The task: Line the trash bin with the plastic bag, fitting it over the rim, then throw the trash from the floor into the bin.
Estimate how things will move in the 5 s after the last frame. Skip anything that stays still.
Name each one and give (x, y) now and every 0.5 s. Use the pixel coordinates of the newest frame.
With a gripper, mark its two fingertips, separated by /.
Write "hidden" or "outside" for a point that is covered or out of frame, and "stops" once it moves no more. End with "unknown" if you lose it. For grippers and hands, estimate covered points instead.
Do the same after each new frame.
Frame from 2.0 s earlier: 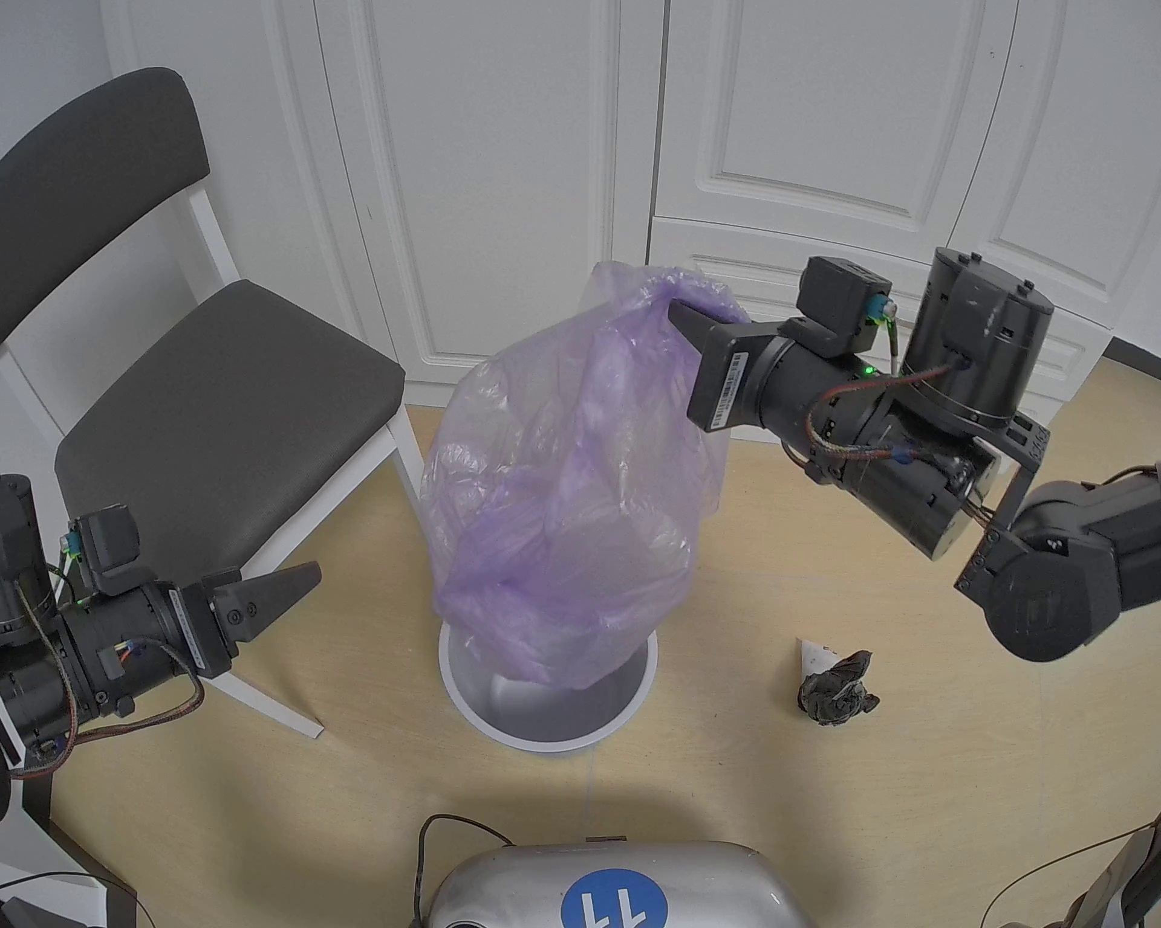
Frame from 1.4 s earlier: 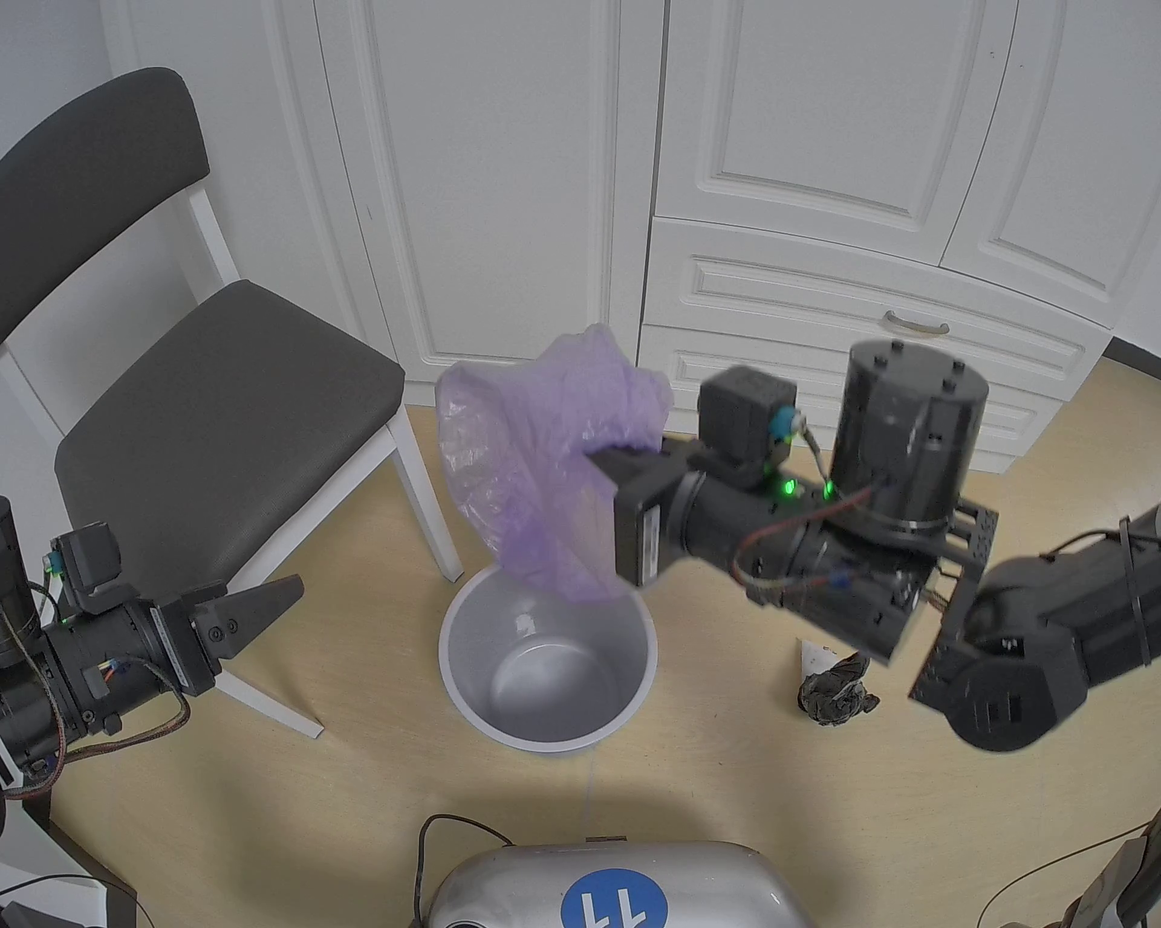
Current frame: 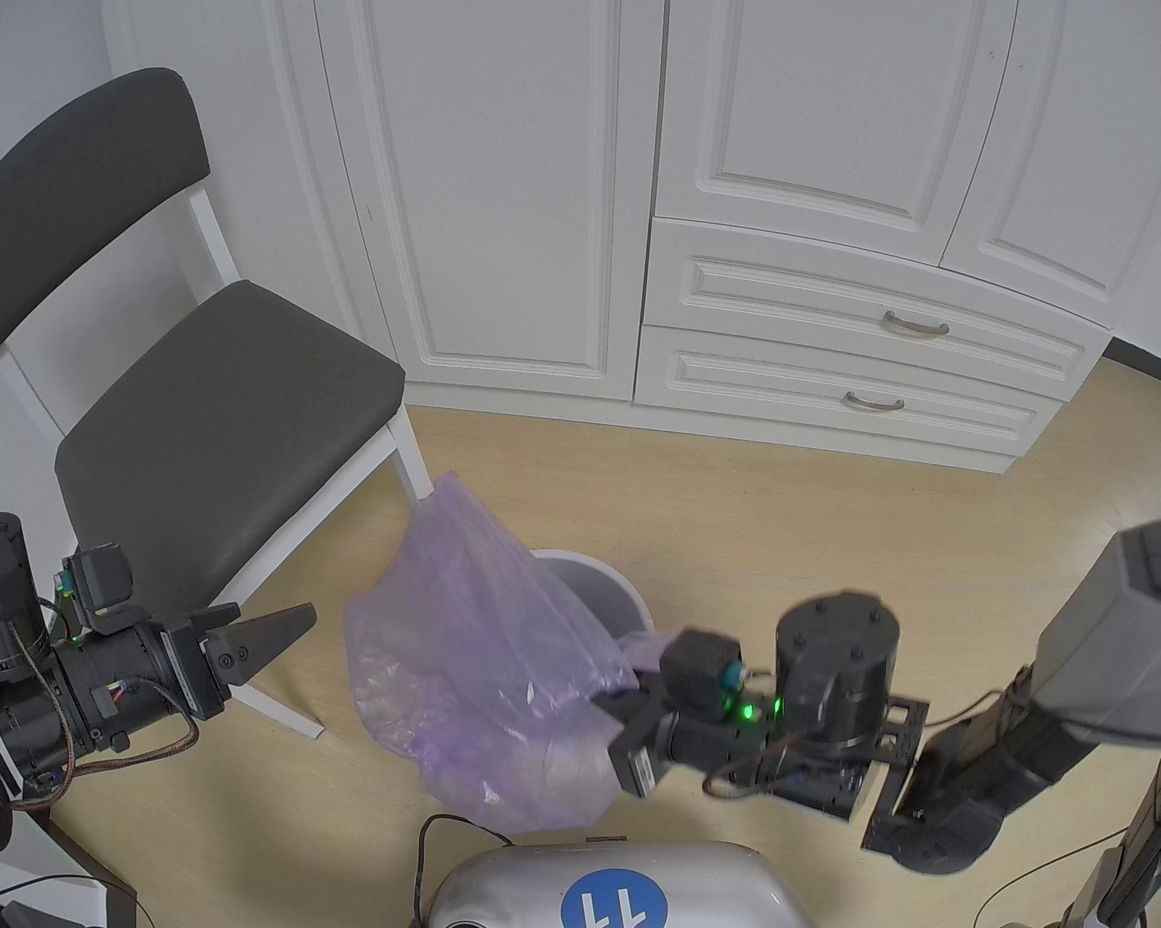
purple plastic bag: (493, 674) (525, 615) (557, 555) (560, 583) (545, 673) (530, 740) (521, 756) (531, 740) (547, 701) (563, 663) (568, 633)
robot's left gripper: (235, 608)/(308, 609) (236, 607)/(309, 609) (236, 608)/(308, 609) (236, 611)/(309, 613) (273, 606)/(354, 617) (317, 620)/(406, 644) (324, 675)/(408, 702) (313, 715)/(372, 739) (348, 717)/(353, 719) (365, 575)/(371, 576) (416, 492)/(421, 493)
robot's right gripper: (576, 673)/(580, 669) (589, 397)/(595, 393) (593, 400)/(598, 397) (568, 620)/(572, 614) (580, 857)/(583, 852) (611, 915)/(614, 910) (622, 925)/(624, 920) (619, 916)/(621, 911) (626, 887)/(628, 882) (708, 748)/(712, 743) (715, 797)/(793, 708)

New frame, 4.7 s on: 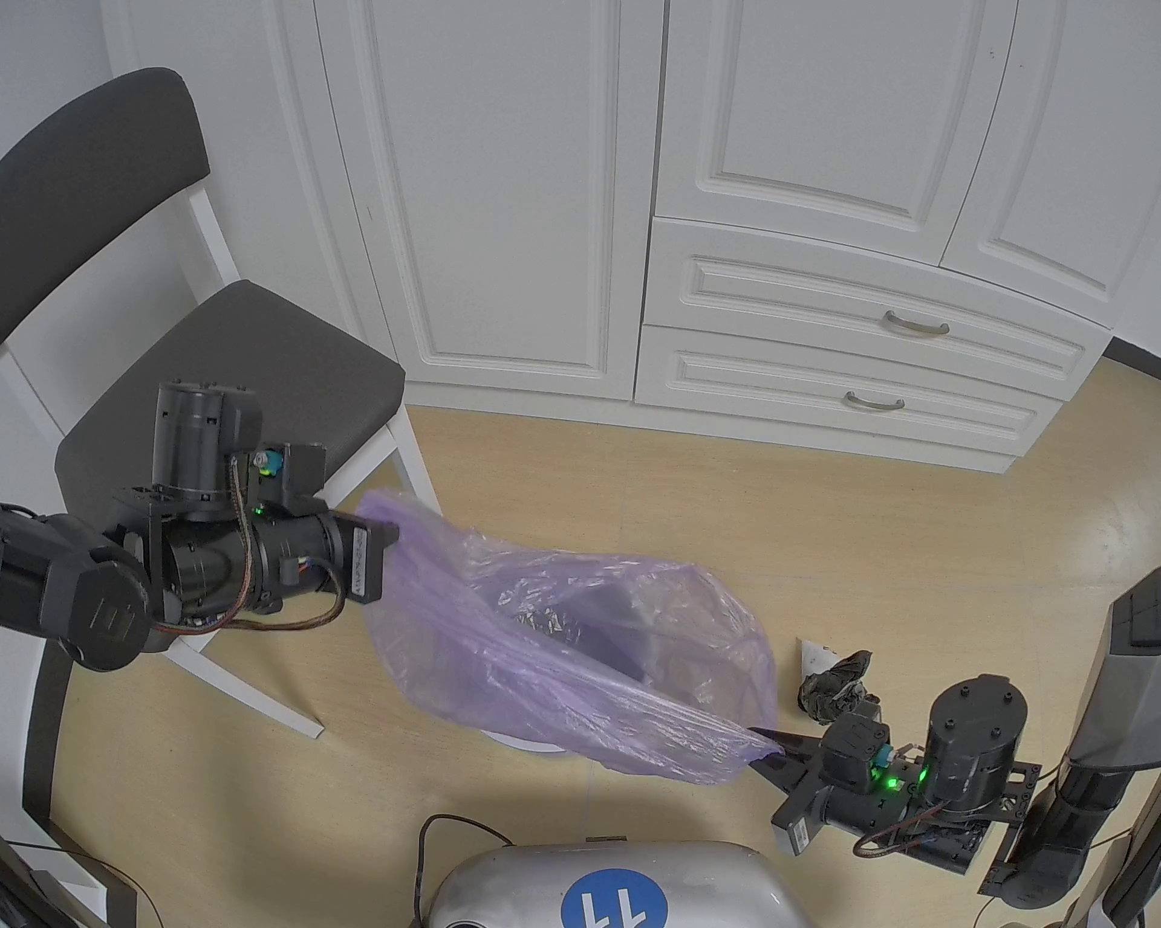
purple plastic bag: (570, 647) (567, 624) (565, 600) (562, 576) (551, 495) (571, 431) (581, 431) (579, 424) (561, 406) (548, 395) (542, 399)
robot's left gripper: (389, 527)/(395, 528) (432, 472)/(437, 473) (453, 436)/(458, 438) (498, 387)/(504, 388) (510, 337)/(517, 338) (515, 269)/(523, 269) (507, 253)/(514, 254) (516, 233)/(524, 233) (529, 214)/(536, 214) (514, 208)/(521, 207) (505, 194)/(512, 193)
robot's right gripper: (739, 744)/(746, 737) (718, 794)/(805, 695) (730, 689)/(819, 648) (729, 644)/(820, 636) (661, 693)/(755, 681) (571, 684)/(668, 678) (619, 659)/(712, 661) (661, 638)/(748, 649) (579, 642)/(664, 656) (575, 623)/(657, 640) (563, 606)/(640, 622)

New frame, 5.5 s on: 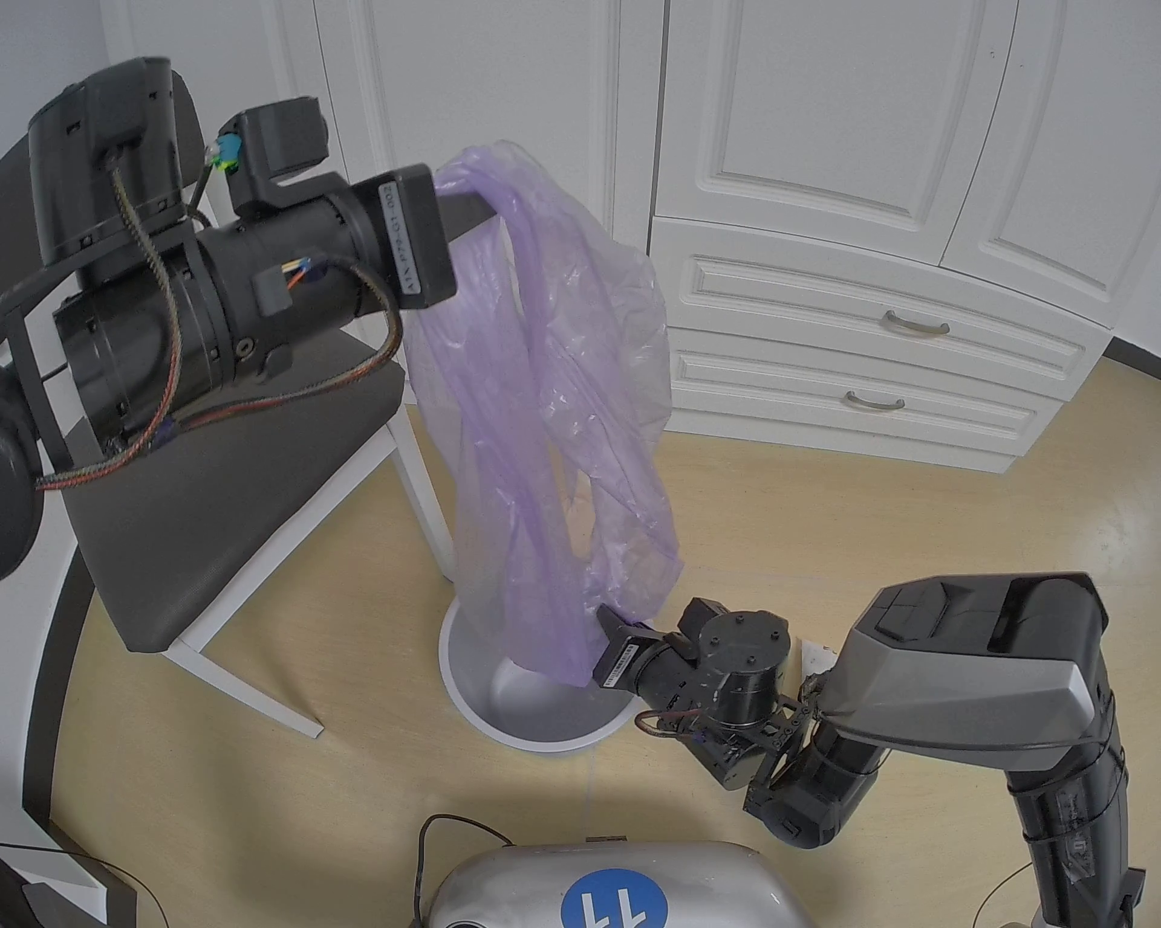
purple plastic bag: (542, 408) (562, 520) (578, 568) (592, 572) (599, 608) (596, 628) (591, 643) (577, 660) (540, 679) (518, 671) (497, 659)
robot's left gripper: (482, 204)/(489, 203) (398, 412)/(404, 413) (333, 545)/(338, 546) (323, 571)/(328, 572) (355, 574)/(360, 575) (495, 570)/(501, 571) (571, 623)/(576, 625) (555, 653)/(561, 654) (526, 671)/(532, 673) (478, 677)/(484, 680) (420, 645)/(425, 647)
robot's right gripper: (604, 609)/(611, 611) (725, 615)/(729, 613) (829, 570)/(833, 568) (874, 568)/(878, 566) (862, 566)/(866, 563) (754, 578)/(759, 574) (646, 673)/(651, 670) (608, 684)/(613, 683) (563, 712)/(568, 710) (526, 750)/(530, 749) (522, 721)/(527, 720)

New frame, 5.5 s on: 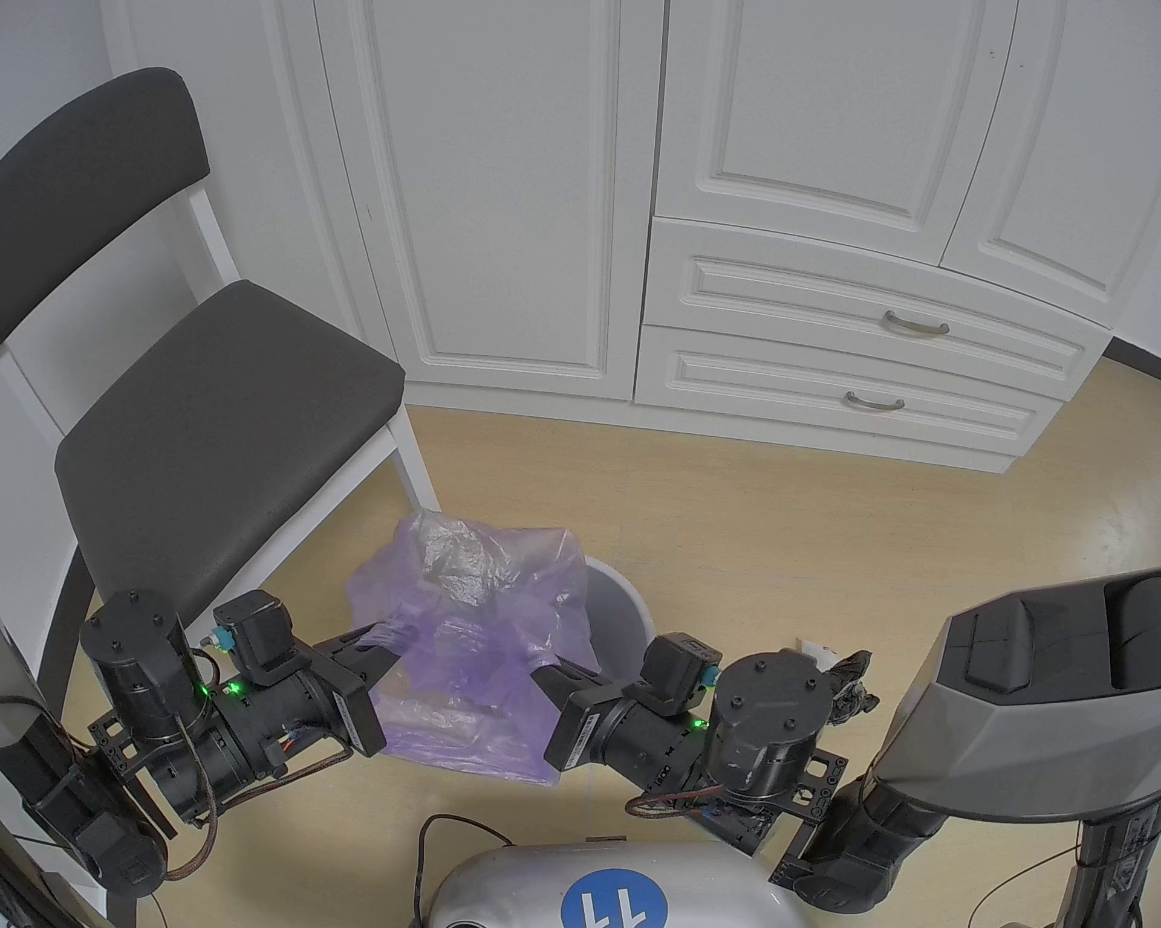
purple plastic bag: (477, 647) (489, 671) (483, 694) (492, 699) (518, 686) (566, 661) (572, 666) (568, 669) stops
robot's left gripper: (407, 623)/(412, 625) (433, 650)/(438, 653) (431, 684)/(436, 686) (448, 663)/(453, 664) (515, 605)/(520, 605) (591, 558)/(595, 557) (562, 601)/(566, 600) (529, 599)/(534, 599) (573, 581)/(577, 579) (577, 611)/(581, 609) (570, 624)/(574, 622)
robot's right gripper: (528, 657)/(533, 656) (536, 681)/(541, 680) (538, 702)/(543, 701) (548, 680)/(553, 680) (606, 639)/(610, 641) (676, 590)/(680, 592) (656, 600)/(660, 601) (663, 611)/(668, 611) (678, 588)/(683, 589) (659, 602)/(664, 602) (631, 617)/(636, 617)

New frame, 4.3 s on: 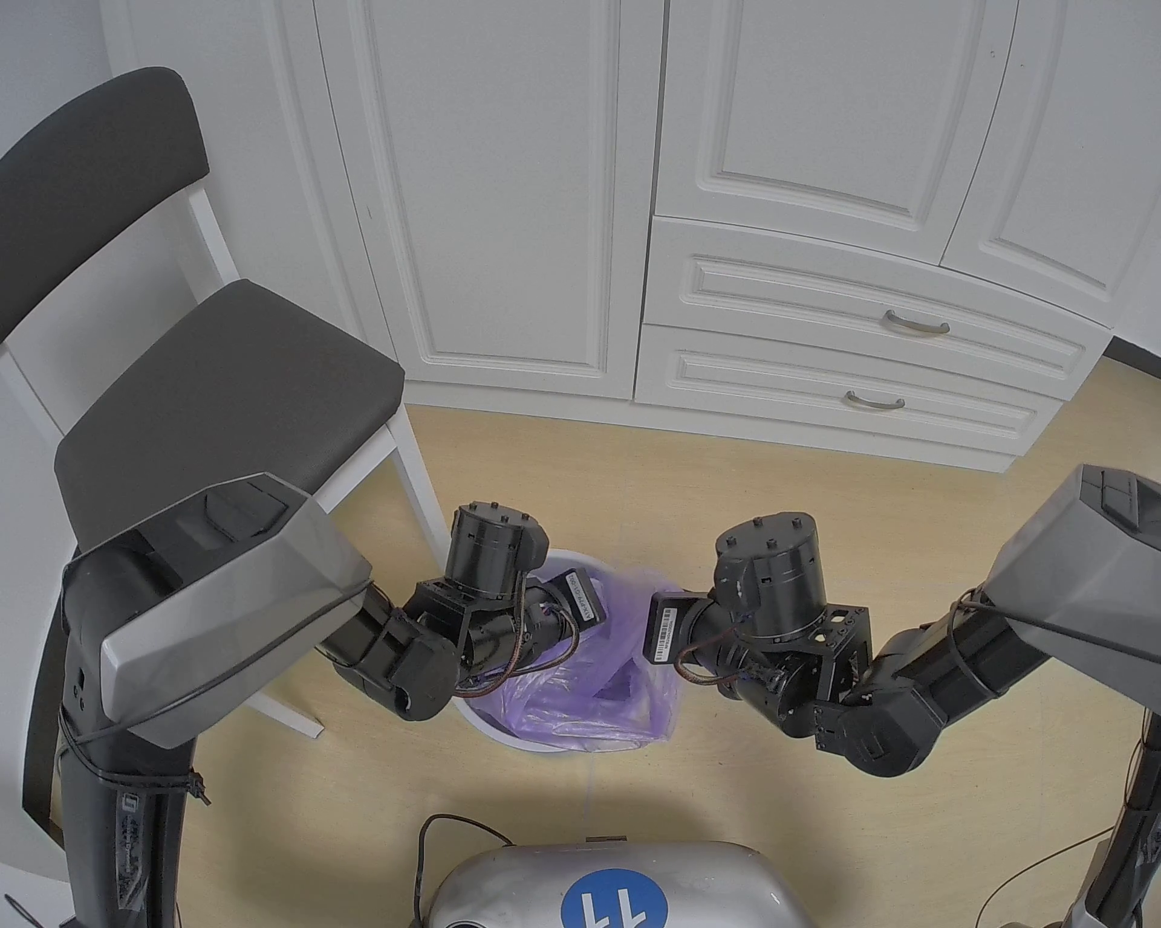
purple plastic bag: (575, 665) (567, 675) (563, 676) (555, 677) (548, 679) (546, 680) (552, 682) (562, 681) stops
robot's left gripper: (588, 600)/(592, 599) (572, 620)/(575, 618) (550, 621)/(554, 619) (511, 624)/(516, 622) (411, 687)/(415, 687) (378, 675)/(382, 674) (367, 672)/(371, 671) (384, 674)/(388, 672) (365, 643)/(369, 642) (371, 664)/(375, 662) (378, 667)/(383, 666)
robot's right gripper: (668, 595)/(673, 595) (649, 623)/(654, 622) (600, 595)/(605, 595) (606, 578)/(610, 578) (697, 573)/(701, 572) (730, 615)/(733, 614) (761, 635)/(765, 633) (769, 636)/(772, 634) (788, 638)/(791, 635) (778, 656)/(798, 641) (739, 677)/(799, 621)

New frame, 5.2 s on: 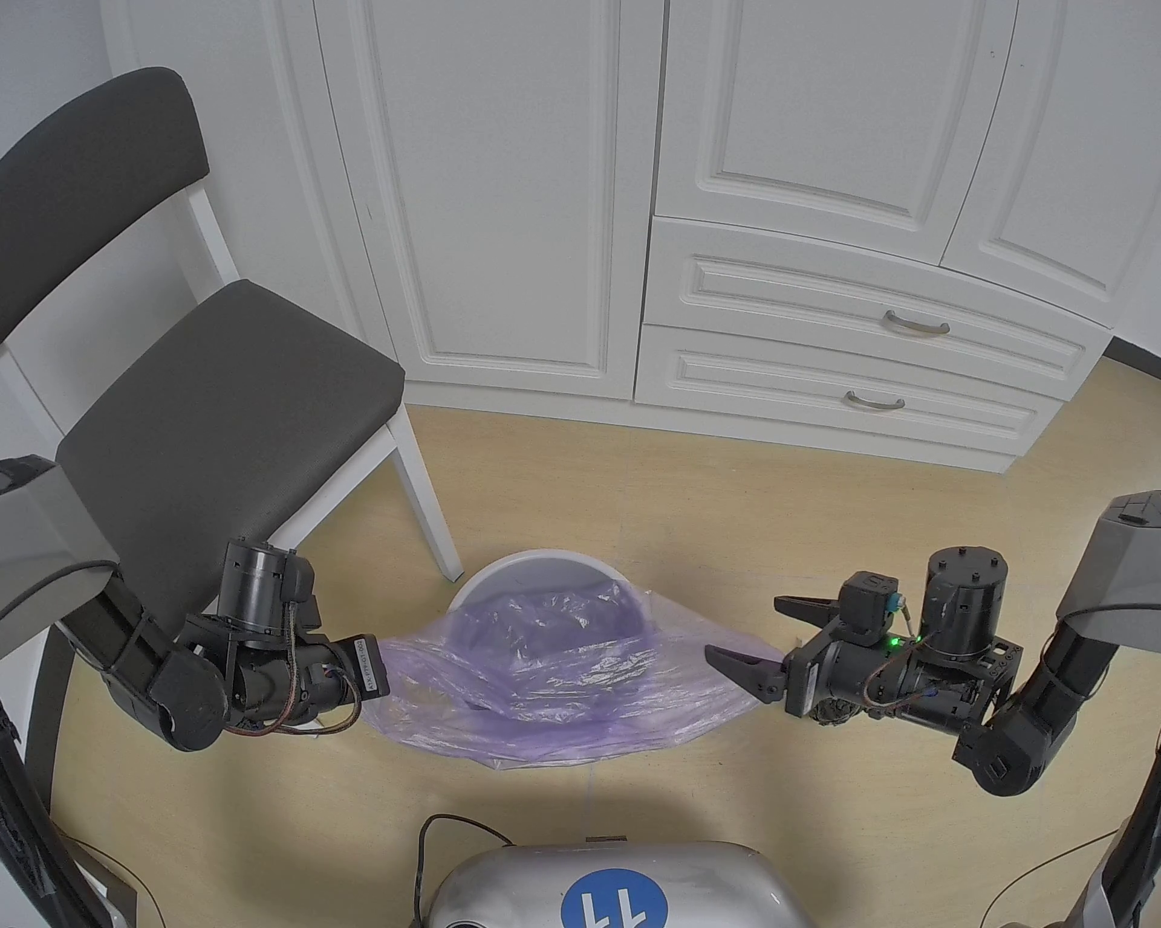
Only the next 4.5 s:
purple plastic bag: (562, 678) (559, 682) (551, 685) (550, 685) (549, 686) (550, 675) (552, 645) (545, 626) (546, 639) (549, 642)
robot's left gripper: (378, 670)/(382, 668) (371, 684)/(395, 679) (320, 718)/(402, 733) (307, 729)/(387, 748) (304, 741)/(383, 762) (304, 736)/(383, 756) (310, 720)/(389, 734) (314, 713)/(394, 728) stops
robot's right gripper: (710, 653)/(775, 606) (614, 674)/(697, 624) (537, 695)/(610, 618) (487, 729)/(548, 654) (479, 730)/(521, 677) (492, 618)/(496, 614) (506, 542)/(509, 539) (509, 489)/(515, 483) (486, 551)/(550, 483) (586, 599)/(656, 525)

